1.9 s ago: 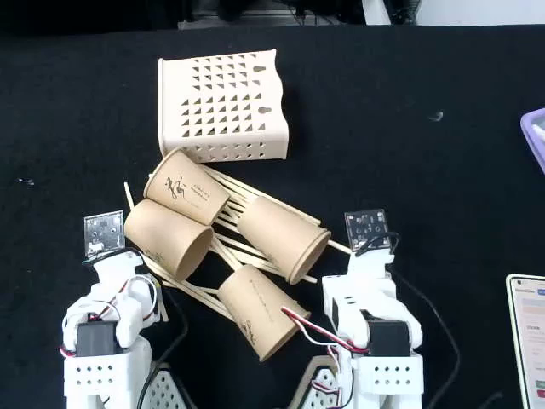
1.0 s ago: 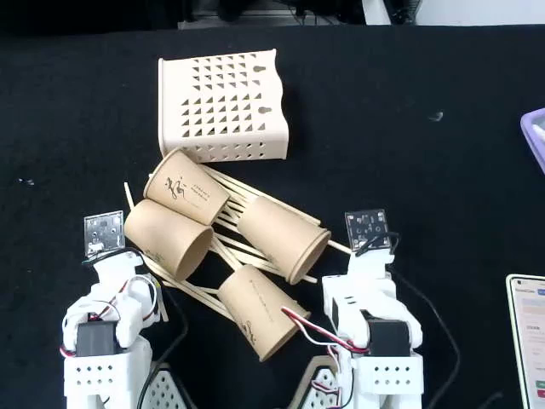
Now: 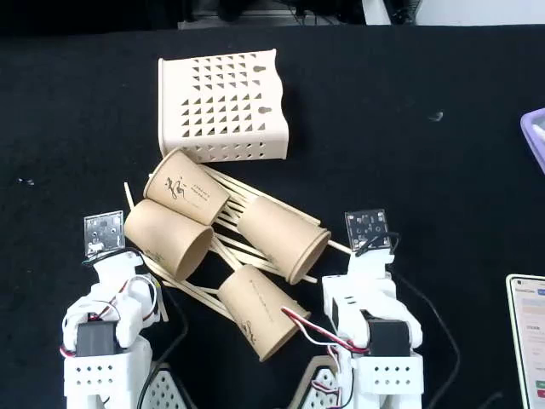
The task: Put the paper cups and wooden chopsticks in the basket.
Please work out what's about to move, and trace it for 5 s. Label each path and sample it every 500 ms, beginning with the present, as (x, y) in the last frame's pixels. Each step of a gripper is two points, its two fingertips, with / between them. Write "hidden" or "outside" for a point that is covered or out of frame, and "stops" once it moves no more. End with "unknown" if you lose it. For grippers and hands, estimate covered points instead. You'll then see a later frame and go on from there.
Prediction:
beige plastic basket: (223, 107) (223, 107) (223, 107) (223, 107) (221, 106) (200, 99) (124, 92) stops
left gripper: (152, 287)/(160, 285) (100, 223)/(131, 216) (49, 158)/(101, 146) (83, 111)/(139, 104) (132, 100)/(172, 96) (116, 100)/(139, 96) (87, 122)/(101, 119) (61, 82)/(74, 78) (133, 88)/(155, 85) (157, 101)/(181, 101) (133, 87)/(148, 82)
right gripper: (347, 285)/(358, 285) (372, 235)/(405, 234) (396, 185)/(452, 183) (375, 137)/(430, 136) (339, 141)/(377, 140) (320, 163)/(355, 160) (316, 172)/(350, 168) (318, 178)/(353, 173) stops

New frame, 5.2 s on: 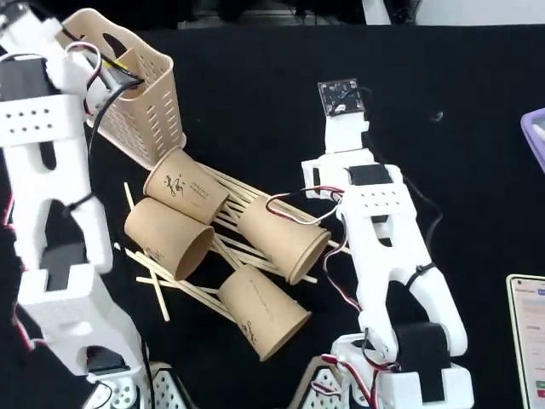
beige plastic basket: (123, 92) (135, 90) (201, 100) (179, 102) (180, 102) (201, 113) (221, 118) (219, 113) (215, 118) (232, 115) (242, 113)
brown paper cup: (169, 239) (169, 239) (166, 260) (165, 260) (165, 260) (164, 263) stops
brown paper cup: (186, 187) (186, 187) (179, 205) (177, 205) (177, 205) (174, 207) stops
wooden chopstick: (185, 289) (185, 289) (175, 298) stops
wooden chopstick: (206, 297) (206, 297) (203, 305) stops
left gripper: (119, 78)/(129, 71) (141, 84)/(152, 80) (189, 83)/(202, 80) (164, 73)/(190, 71) (126, 77)/(149, 69) (149, 105)/(165, 98) (168, 98)/(178, 95) (172, 87)/(183, 85) (175, 85)/(185, 82) (188, 83)/(203, 79) (177, 72)/(198, 72)

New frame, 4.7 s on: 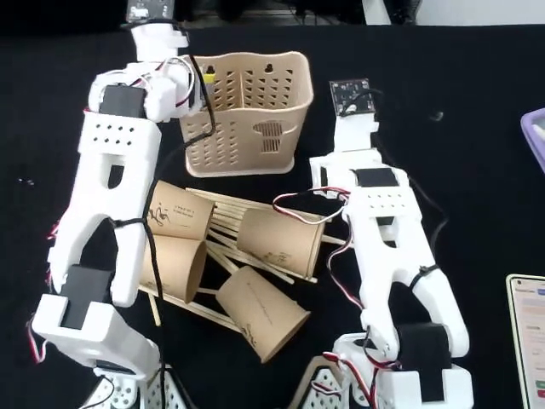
brown paper cup: (281, 241) (281, 241) (281, 241) (281, 241) (280, 243) (283, 240) (289, 234) (333, 231) (361, 227) (357, 220) (338, 137)
brown paper cup: (163, 266) (163, 266) (163, 266) (163, 266) (165, 259) stops
left gripper: (198, 81)/(215, 78) (163, 65)/(187, 69) (125, 78)/(153, 85) (110, 169)/(139, 165) (119, 206)/(144, 197) (119, 215)/(142, 205) (115, 219)/(138, 210) stops
right gripper: (326, 180)/(360, 176) (328, 181)/(362, 178) (331, 187)/(365, 182) (327, 228)/(353, 209) (308, 252)/(328, 225) (301, 251)/(317, 229) (306, 245)/(316, 234) (353, 231)/(361, 225) (381, 222)/(389, 217) (375, 214)/(382, 209) (366, 138)/(375, 135)

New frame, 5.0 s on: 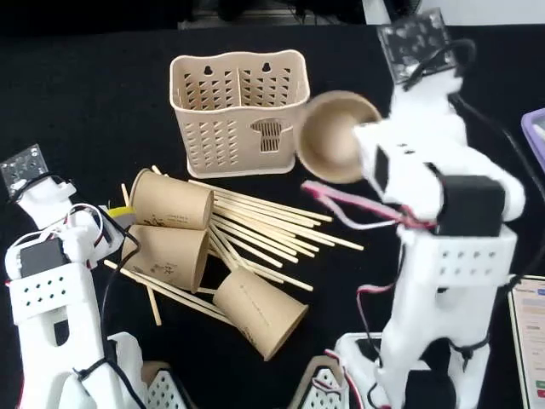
brown paper cup: (338, 137) (267, 61) (261, 65) (270, 89) stops
brown paper cup: (260, 312) (260, 312) (260, 312) (260, 312) (260, 312) (260, 312) (260, 312) (260, 312) (243, 303) (239, 300) (239, 300)
right gripper: (366, 138)/(375, 135) (295, 48)/(302, 43) (286, 60)/(295, 56) (294, 72)/(310, 67) (291, 156)/(305, 143) (288, 239)/(300, 218) (285, 322)/(295, 294) (279, 328)/(273, 304) (267, 318)/(266, 298) (288, 315)/(293, 291) (262, 323)/(265, 303)

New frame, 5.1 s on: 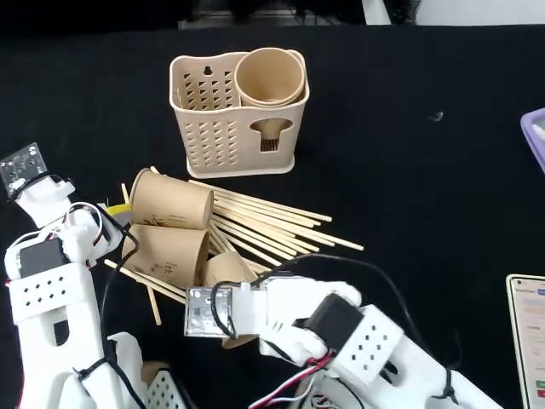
brown paper cup: (239, 300) (238, 304) (339, 247) (340, 249) (342, 251) (326, 175) (294, 82) (269, 65) (270, 81) hidden (270, 83)
right gripper: (257, 325)/(259, 305) (261, 308)/(266, 301) (358, 233)/(364, 228) (357, 233)/(364, 227) (356, 232)/(363, 227) (346, 159)/(353, 153) (318, 70)/(326, 65) (292, 56)/(300, 52) (294, 65)/(311, 56) (238, 145)/(259, 130) (203, 271)/(213, 237)

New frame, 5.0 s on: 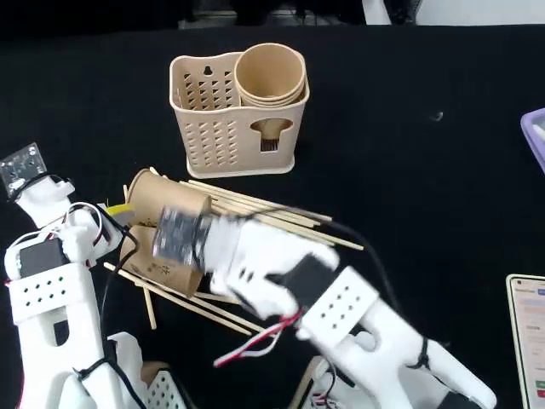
brown paper cup: (166, 259) (165, 259) (163, 258) (175, 266) (187, 274) (287, 204) (269, 86) (263, 52) (268, 71) (270, 77) (270, 77)
wooden chopstick: (140, 257) (140, 257) (140, 257) (136, 266) (133, 274) stops
wooden chopstick: (177, 299) (177, 299) (177, 299) (174, 320) (171, 341) (172, 332) stops
wooden chopstick: (202, 303) (202, 303) (202, 303) (197, 315) (192, 327) stops
wooden chopstick: (215, 298) (215, 298) (215, 298) (212, 308) (209, 318) stops
left gripper: (112, 216)/(134, 206) (88, 215)/(107, 202) (87, 214)/(106, 201) (87, 214)/(106, 201) (87, 214)/(106, 201) (87, 214)/(106, 201) (87, 214)/(106, 201) (87, 214)/(106, 201) (87, 214)/(106, 201) (83, 206)/(104, 198) (75, 193)/(102, 194)
right gripper: (203, 271)/(213, 237) (192, 262)/(204, 225) (187, 264)/(192, 251) (195, 264)/(199, 254) (203, 264)/(207, 257) (307, 187)/(313, 181) (294, 70)/(301, 65) (288, 42)/(296, 38) (285, 50)/(296, 38) (277, 84)/(292, 68) (264, 143)/(284, 131)

